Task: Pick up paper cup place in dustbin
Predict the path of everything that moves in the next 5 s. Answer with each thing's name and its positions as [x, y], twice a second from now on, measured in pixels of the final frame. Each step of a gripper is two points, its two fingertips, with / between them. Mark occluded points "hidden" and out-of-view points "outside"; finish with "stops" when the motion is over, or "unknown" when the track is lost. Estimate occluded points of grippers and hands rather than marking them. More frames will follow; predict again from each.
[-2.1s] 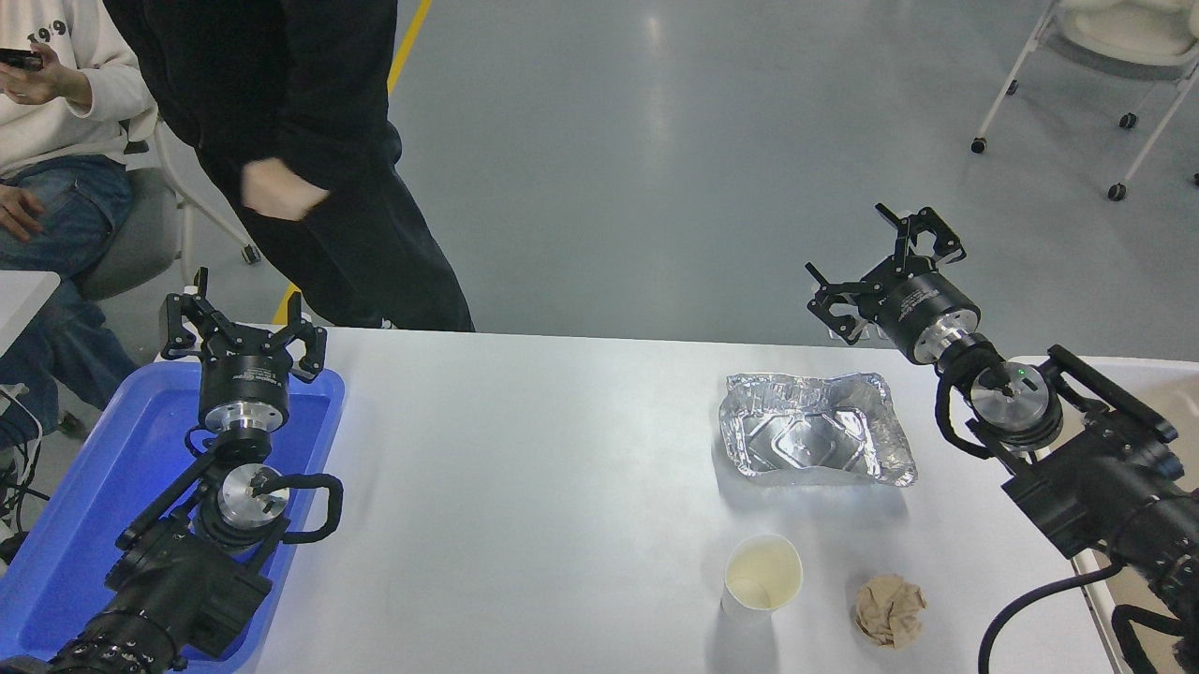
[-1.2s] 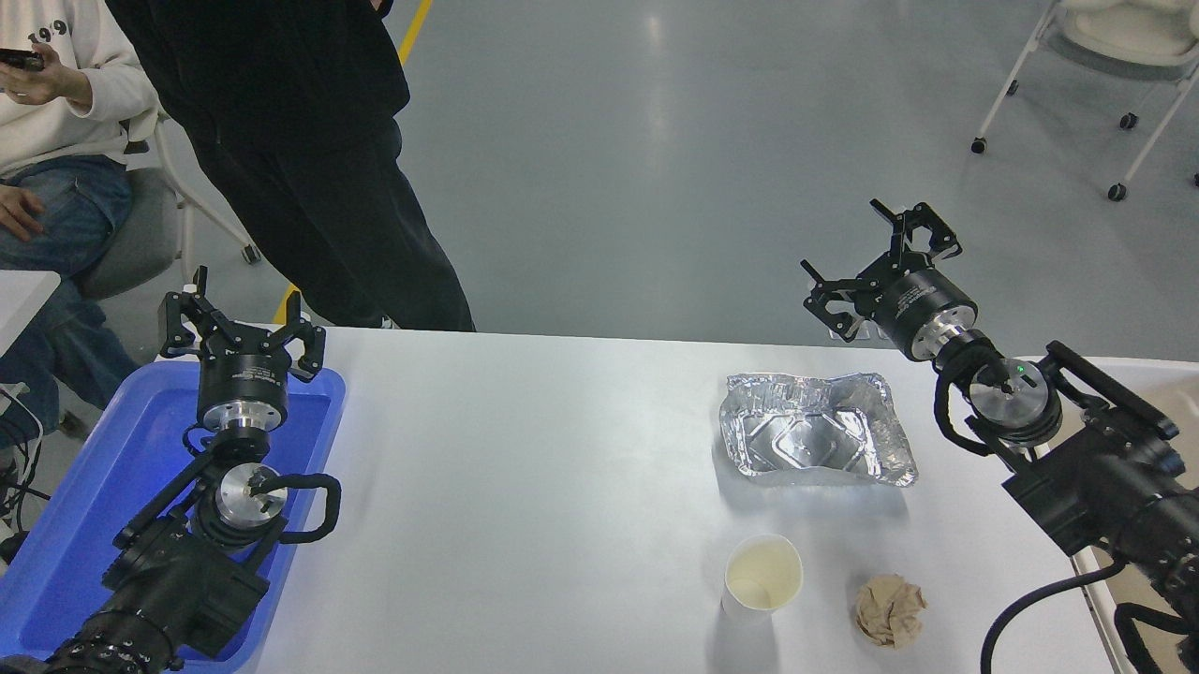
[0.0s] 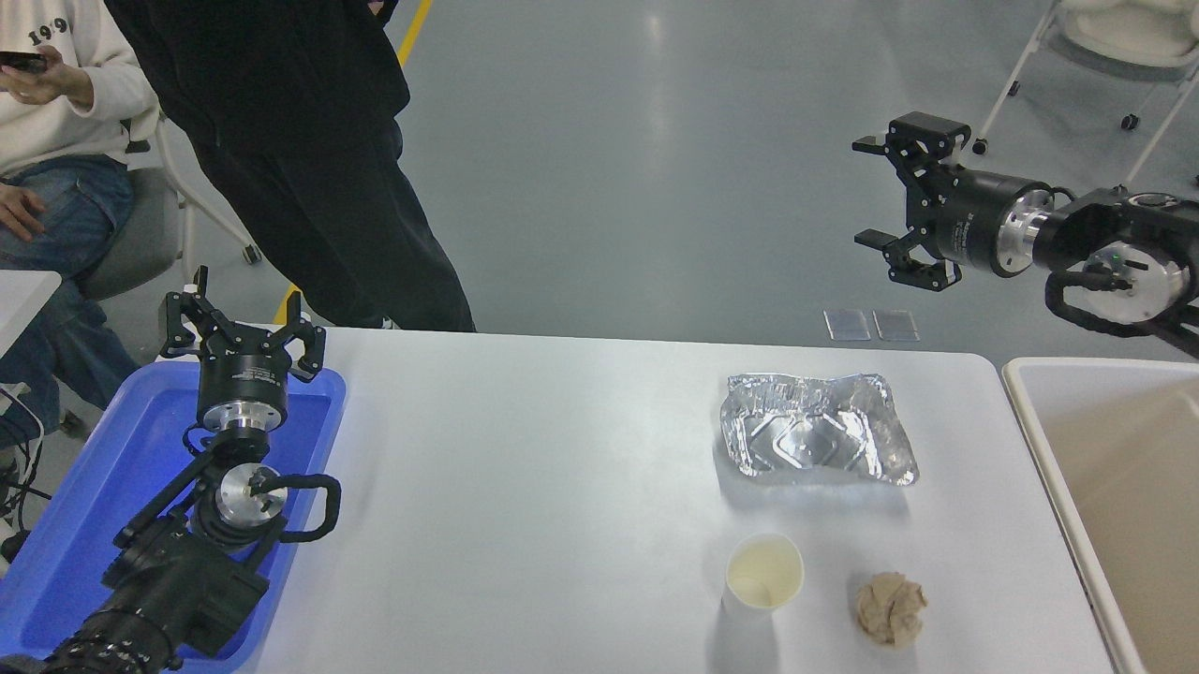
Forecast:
robot's right gripper: [857, 151]/[856, 236] [810, 193]/[863, 257] [792, 292]/[875, 322] [837, 358]/[931, 370] [862, 363]/[964, 370] [865, 361]/[970, 361] [878, 384]/[985, 382] [868, 383]/[974, 384] [865, 397]/[966, 391] [833, 471]/[924, 467] [794, 522]/[877, 520]

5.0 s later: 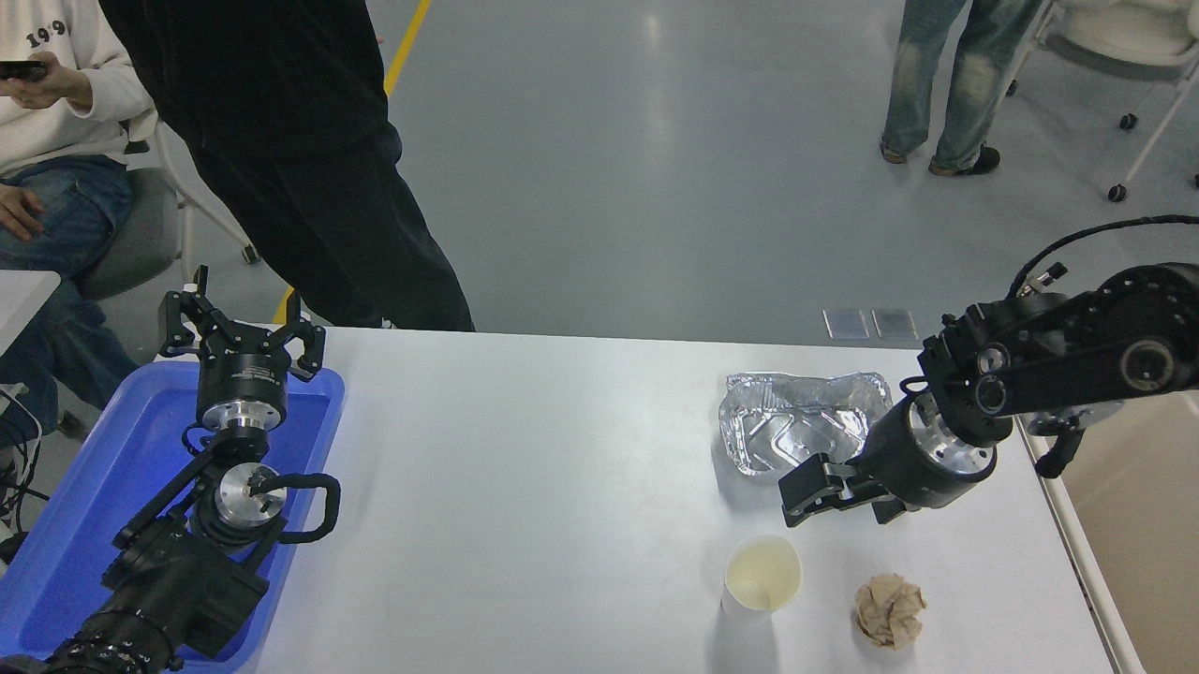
white paper cup: [761, 578] [761, 578] [761, 578] [761, 578] [761, 578] [775, 564] [820, 478] [892, 378] [997, 248] [1139, 113] hidden
robot's right gripper: [795, 521]/[878, 519] [764, 554]/[843, 554] [767, 572]/[843, 572] [774, 575]/[832, 574] [791, 573]/[791, 573] [800, 562]/[800, 562] [837, 475]/[837, 475] [932, 377]/[932, 377] [1012, 236]/[1012, 236] outside outside

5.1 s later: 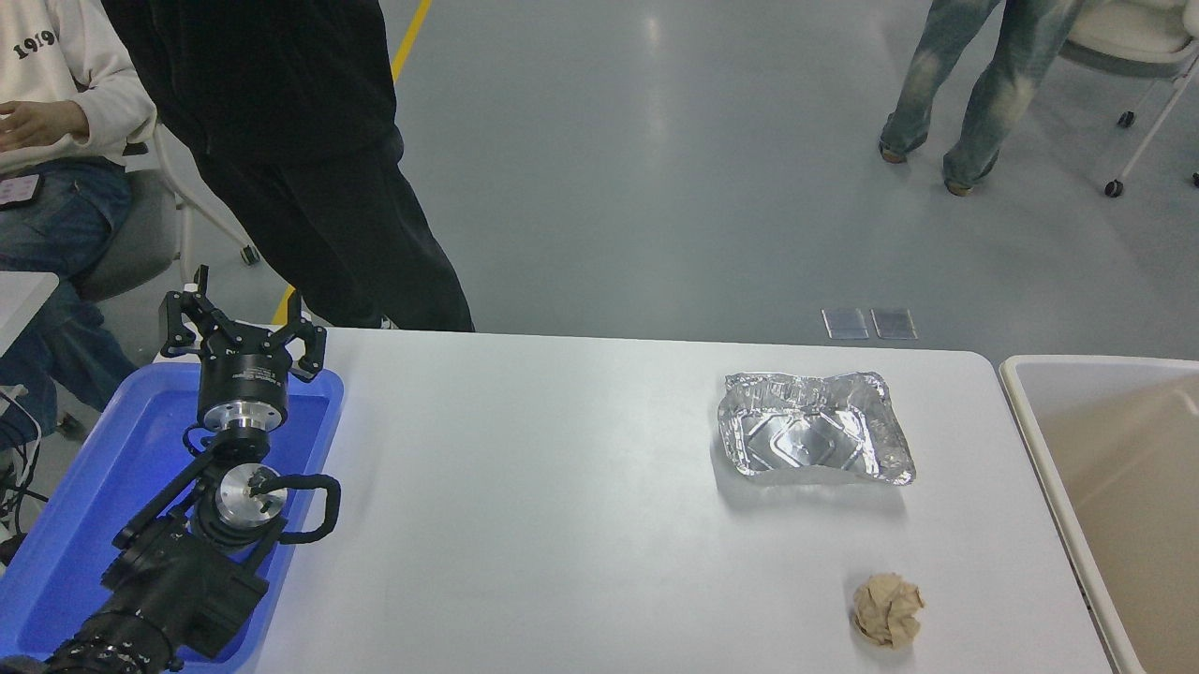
white paper cup: hidden hidden hidden [1174, 492] [1096, 558] hidden hidden hidden hidden hidden hidden
robot's right gripper: outside outside outside outside outside outside outside [1074, 331]/[1121, 399] [1031, 324]/[1104, 370] [975, 303]/[1069, 312] [912, 349]/[1014, 345]

